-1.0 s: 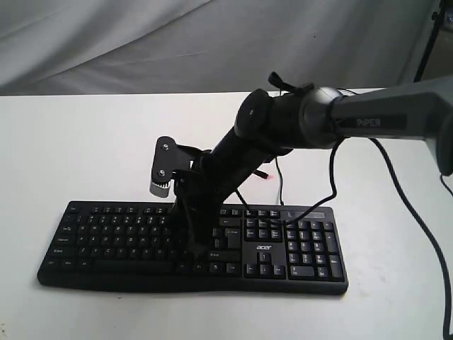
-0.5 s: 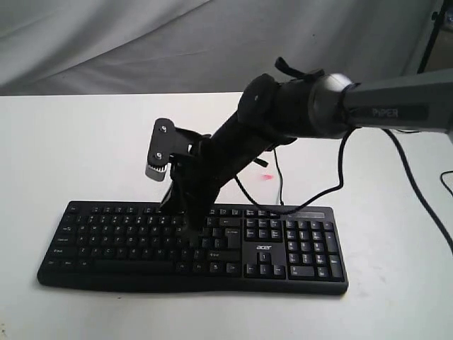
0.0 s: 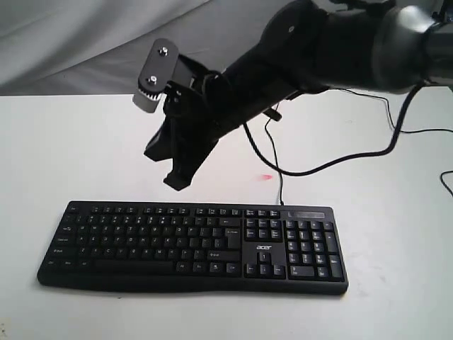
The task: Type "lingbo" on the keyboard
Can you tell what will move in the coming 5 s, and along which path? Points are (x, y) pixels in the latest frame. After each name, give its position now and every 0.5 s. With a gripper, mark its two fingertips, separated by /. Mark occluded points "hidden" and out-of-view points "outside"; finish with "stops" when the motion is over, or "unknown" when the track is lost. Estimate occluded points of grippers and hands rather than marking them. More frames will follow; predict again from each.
robot's right gripper: (151, 152)/(151, 152) (141, 56)/(141, 56) outside outside outside outside outside outside outside outside outside

